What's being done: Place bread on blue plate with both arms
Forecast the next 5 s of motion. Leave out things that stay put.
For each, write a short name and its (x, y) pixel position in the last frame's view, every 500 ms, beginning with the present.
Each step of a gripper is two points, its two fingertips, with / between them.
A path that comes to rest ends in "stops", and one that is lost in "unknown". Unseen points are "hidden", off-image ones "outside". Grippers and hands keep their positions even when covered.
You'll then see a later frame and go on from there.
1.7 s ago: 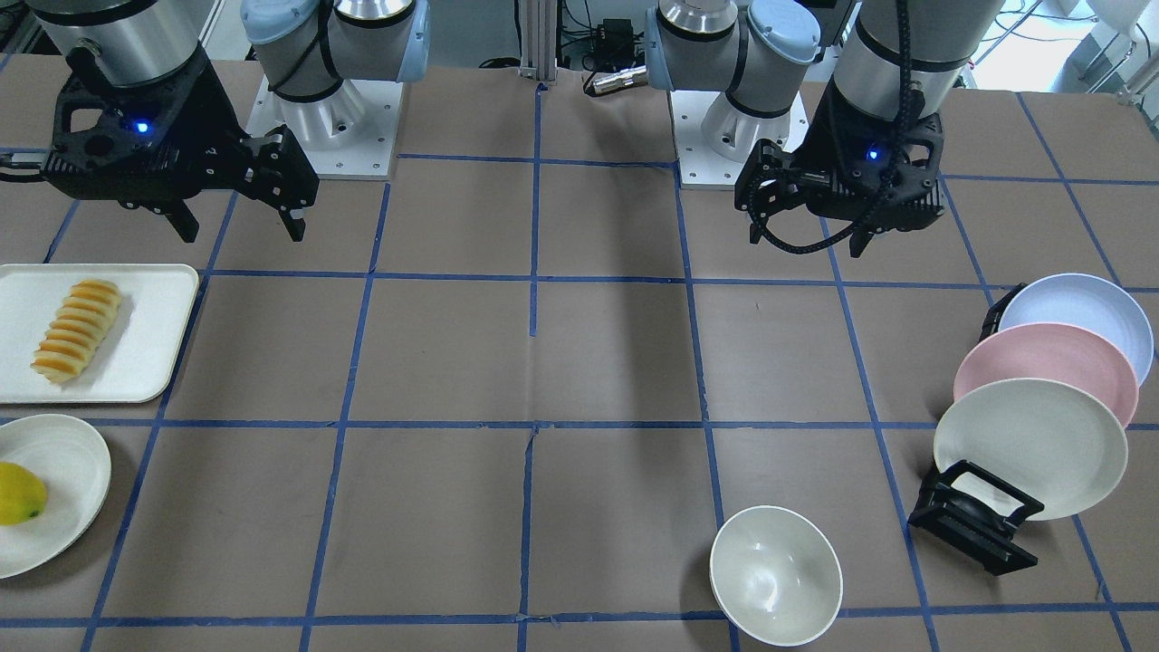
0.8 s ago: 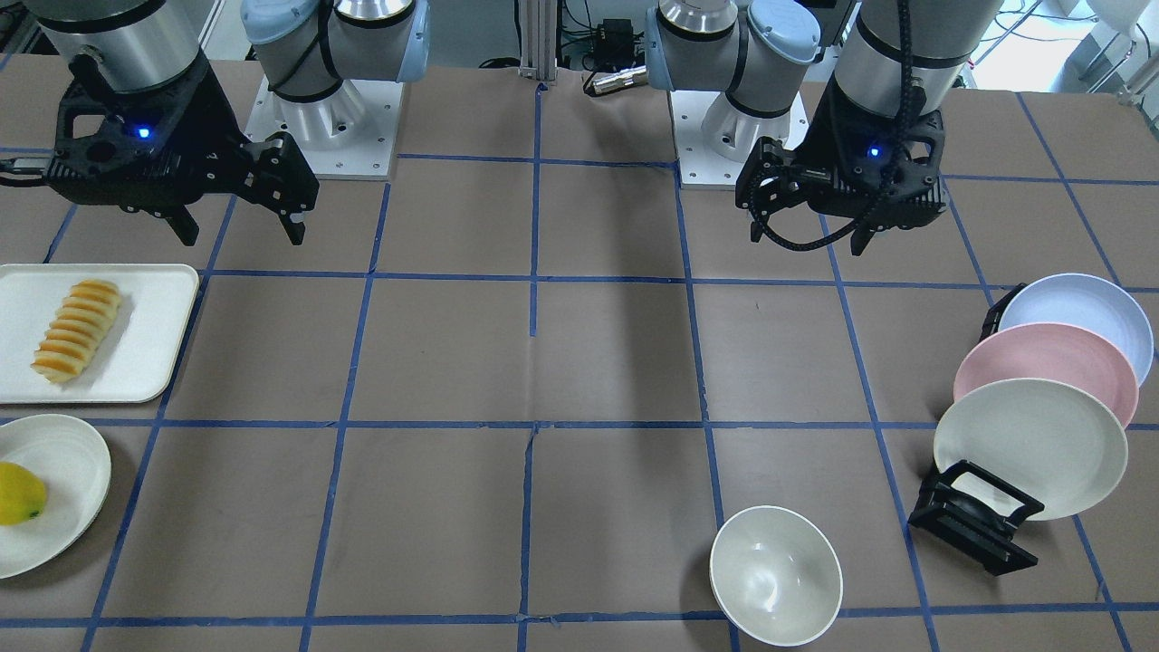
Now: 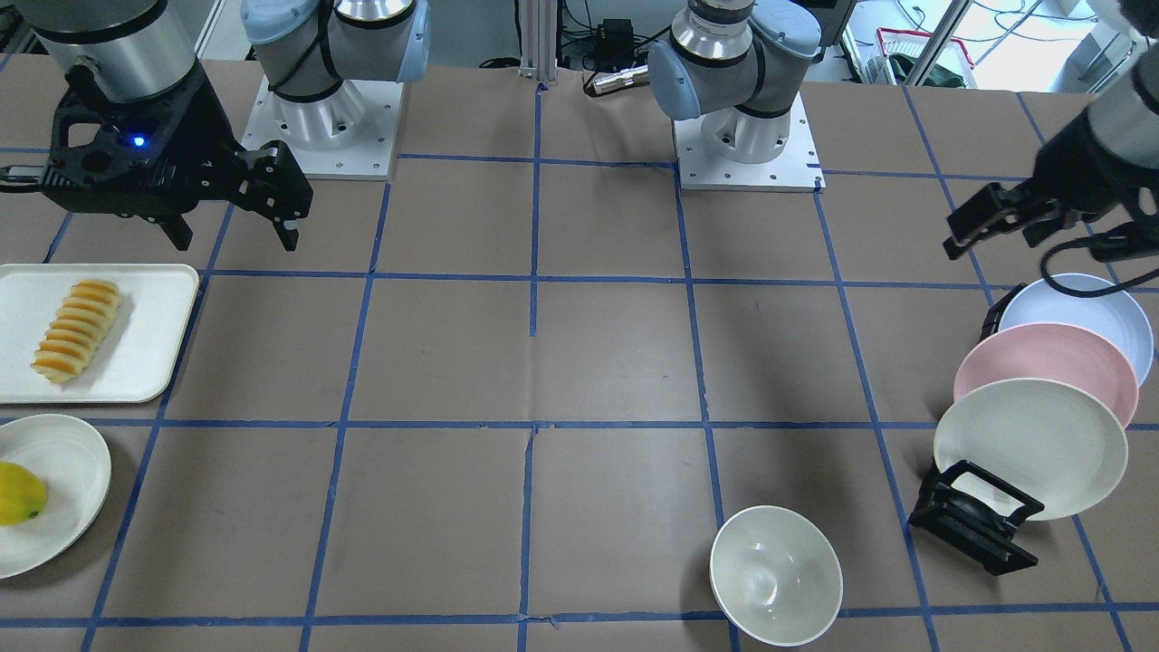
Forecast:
blue plate: (1076, 339) (1076, 339) (1076, 339) (1076, 339) (1076, 339) (1076, 339) (1078, 336) (1092, 319) (1106, 302) (1109, 279) (1038, 299)
robot's left gripper: (1041, 240)/(973, 255) (1131, 217)/(1090, 246) (1157, 243)/(1124, 280) (1141, 261)/(1120, 305) (1152, 276)/(1130, 323) (1139, 281)/(1119, 323) (1122, 291)/(1111, 314) (1119, 299)/(1119, 299) (1144, 270)/(1144, 270) outside (1150, 208)/(1150, 208)
robot's right gripper: (289, 244)/(192, 243) (289, 249)/(194, 248) (183, 285)/(96, 274) (96, 289)/(10, 274) (48, 298)/outside (27, 314)/outside (68, 335)/(4, 322) (119, 331)/(59, 318) stops

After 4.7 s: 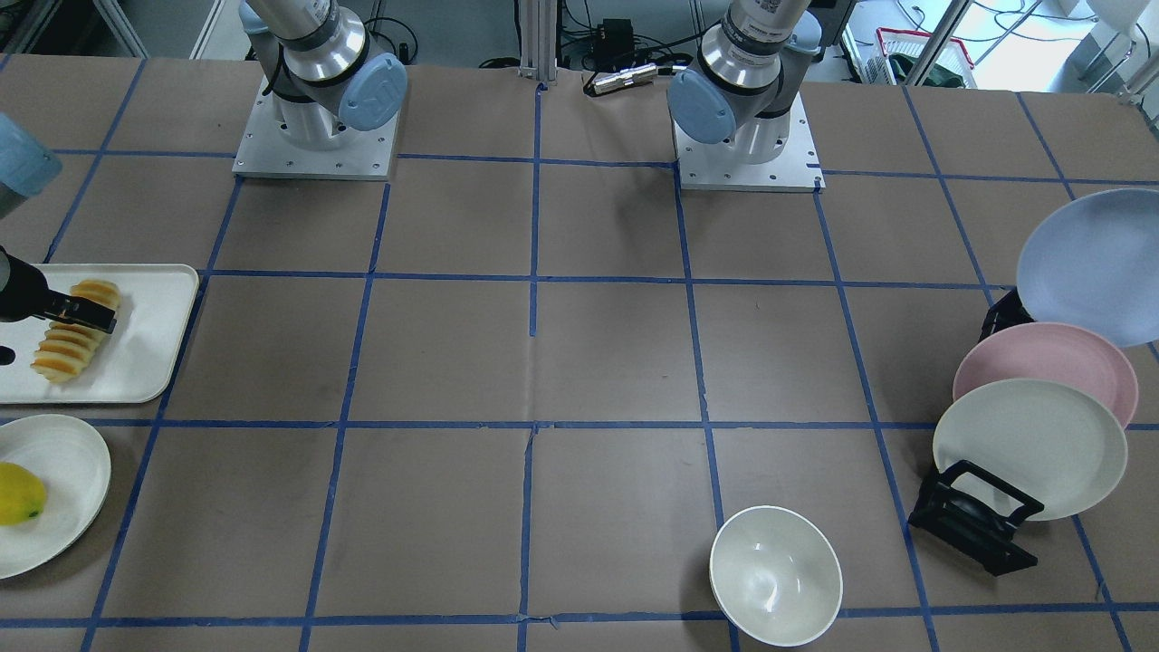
ridged golden bread: (76, 331) (64, 336) (51, 341) (39, 346) (104, 349) (173, 353) (278, 351) (383, 351) (478, 355) (530, 363) (543, 373)
blue plate: (1108, 268) (986, 322) (864, 376) (741, 430) (647, 412) (554, 389) stops
robot's left gripper: outside (1098, 202)/(1098, 202) (948, 259)/(948, 259) (811, 383)/(811, 383) (673, 392)/(673, 392) (619, 366)/(619, 366) (625, 358)/(599, 367) (737, 370)/(681, 391) (845, 365)/(785, 387) (876, 310)/(805, 329) (837, 265)/(756, 274)
robot's right gripper: (111, 326)/(50, 313) (109, 327)/(65, 318) (70, 332)/(59, 330) (53, 340)/(42, 338) (115, 343)/(106, 341) (188, 346)/(178, 345) (288, 342)/(277, 342) (388, 336)/(377, 337) (489, 344)/(480, 344) (546, 363)/(537, 363) (549, 372)/(541, 372)

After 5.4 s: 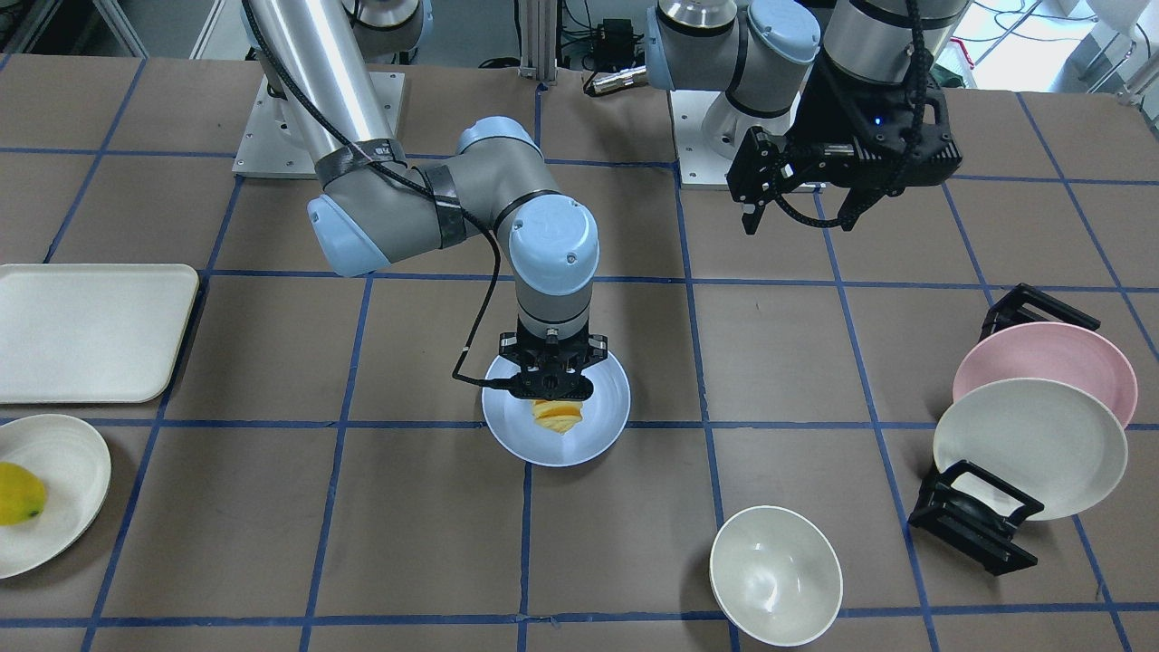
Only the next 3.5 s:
robot's left gripper: (837, 229)/(750, 233) (839, 211)/(750, 211) (833, 222)/(744, 214) (834, 217)/(745, 210) (855, 207)/(762, 200) (844, 260)/(753, 252) (832, 267)/(744, 259) (833, 262)/(745, 255)
robot's right gripper: (555, 370)/(547, 370) (571, 370)/(536, 369) (585, 369)/(517, 369) (503, 356)/(424, 359) (362, 291)/(273, 287) (308, 254)/(218, 244) (290, 246)/(200, 234) (296, 240)/(206, 229)

